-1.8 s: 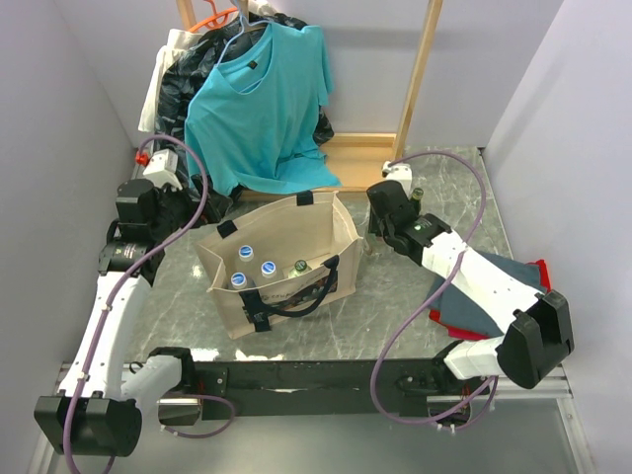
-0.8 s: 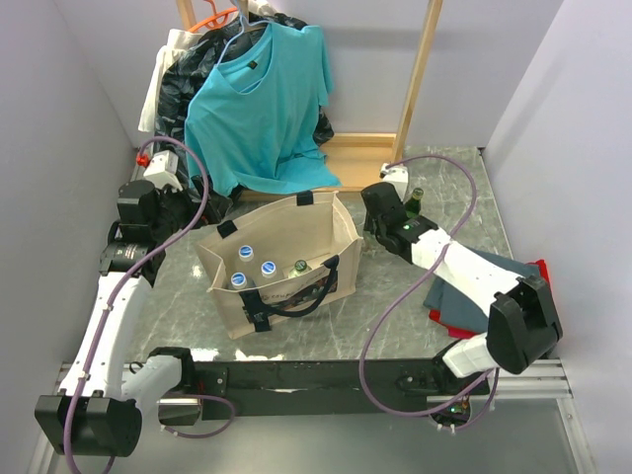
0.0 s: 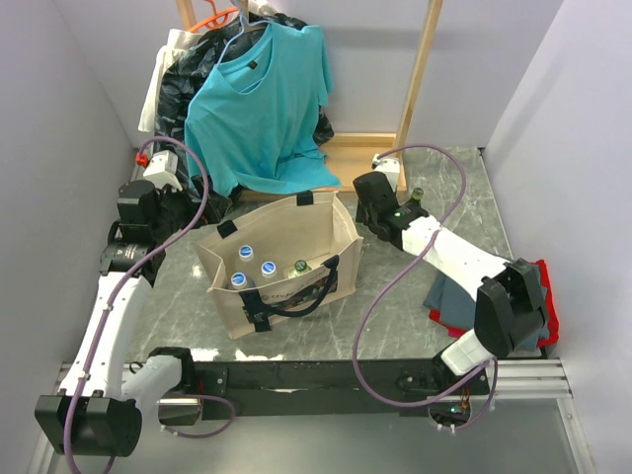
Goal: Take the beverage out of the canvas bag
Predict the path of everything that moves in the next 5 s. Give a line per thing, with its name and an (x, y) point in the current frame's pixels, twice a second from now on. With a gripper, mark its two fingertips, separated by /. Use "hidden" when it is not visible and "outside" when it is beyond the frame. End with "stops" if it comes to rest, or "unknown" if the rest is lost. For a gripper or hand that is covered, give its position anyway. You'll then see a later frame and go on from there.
robot's right gripper: (365, 210)/(379, 211) (361, 204)/(380, 207) (364, 202)/(385, 205) (373, 181)/(398, 186) (360, 174)/(389, 175) (330, 190)/(360, 184) (303, 206)/(332, 194) (294, 220)/(322, 206) (285, 245)/(311, 229) (286, 264)/(311, 247) (285, 275)/(309, 258)

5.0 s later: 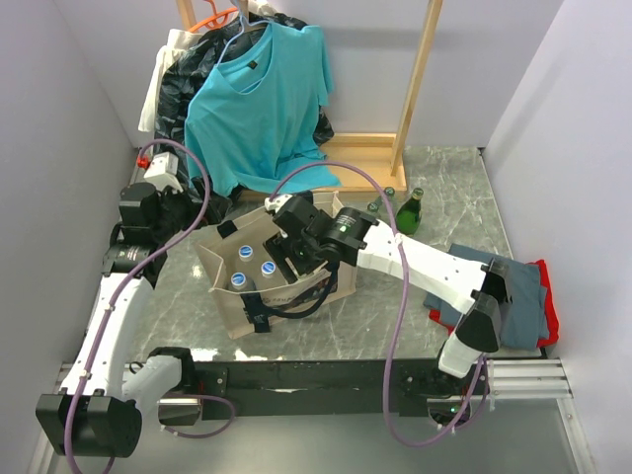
robot's right gripper: (286, 276)/(310, 258) (285, 282)/(309, 264) (285, 281)/(309, 263) (290, 278)/(315, 261) (291, 277)/(316, 260) (291, 277)/(316, 261) (290, 279)/(315, 263) (290, 282)/(314, 265) (297, 276)/(307, 269) stops

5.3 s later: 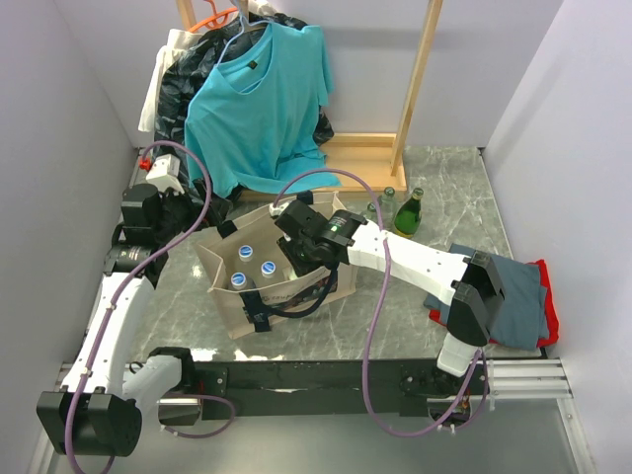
clear glass bottle: (298, 279) (298, 279) (298, 279) (303, 278) (306, 272) (304, 263) (303, 253) (302, 245) (302, 241) (295, 236) (303, 232)
robot's right gripper: (299, 274)/(308, 268) (300, 275)/(308, 269) (300, 275)/(309, 269) (306, 275)/(314, 269) (308, 270)/(317, 263) (305, 260)/(315, 254) (303, 249)/(312, 242) (302, 239)/(312, 232) (302, 232)/(312, 225) (299, 231)/(309, 224) (303, 228)/(314, 221)

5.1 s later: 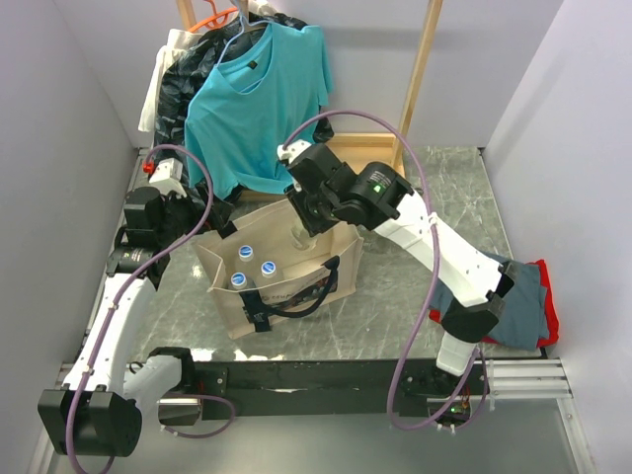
clear glass bottle: (305, 231) (322, 210) (335, 200) (357, 193) (387, 196) (400, 209) (403, 221) (400, 228) (397, 229) stops
robot's right gripper: (307, 223)/(317, 216) (325, 206)/(336, 200) (340, 197)/(352, 191) (360, 187)/(373, 182) (392, 192)/(405, 189) (406, 209)/(419, 208) (406, 221)/(419, 220) (403, 225)/(415, 225) (398, 223)/(409, 223) (391, 227)/(402, 226) (391, 228)/(402, 228)

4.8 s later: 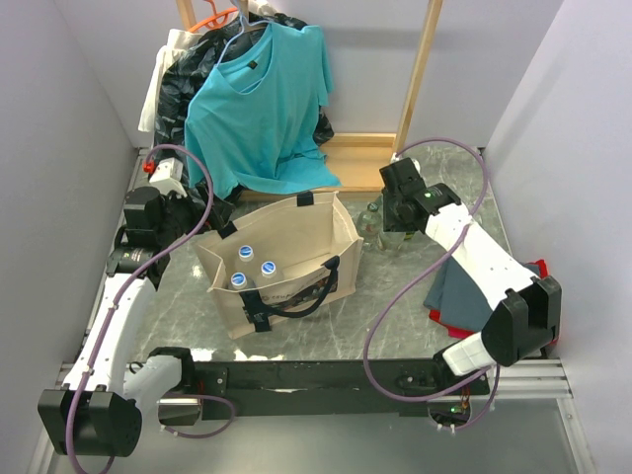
robot's right gripper: (391, 227)/(402, 226) (392, 227)/(403, 227) (392, 227)/(402, 227) (391, 226)/(402, 226) (390, 225)/(401, 225) (390, 224)/(401, 224) (385, 222)/(403, 223) (386, 219)/(408, 220) (396, 196)/(421, 199) (375, 192)/(401, 192) (326, 196)/(353, 188)

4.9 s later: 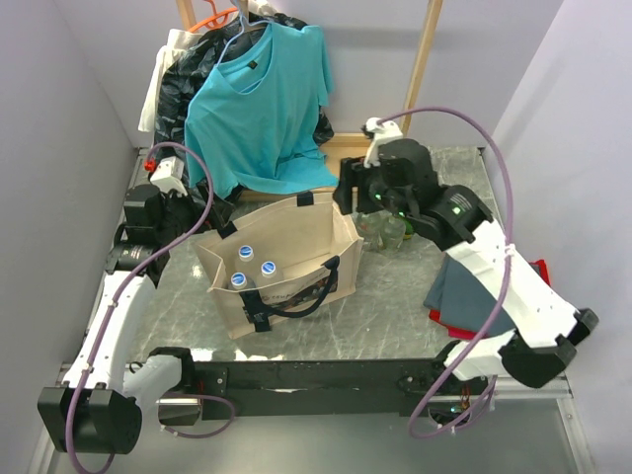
robot's left gripper: (205, 210)/(233, 206) (204, 209)/(233, 206) (202, 208)/(231, 205) (195, 210)/(225, 206) (188, 212)/(219, 205) (184, 216)/(215, 207) stops
robot's right gripper: (334, 195)/(361, 189) (290, 226)/(316, 213) (271, 246)/(295, 231) (257, 250)/(280, 233) (242, 258)/(265, 240) (233, 261)/(255, 242) (233, 263)/(254, 244) (235, 265)/(250, 252) (238, 258)/(247, 250) stops

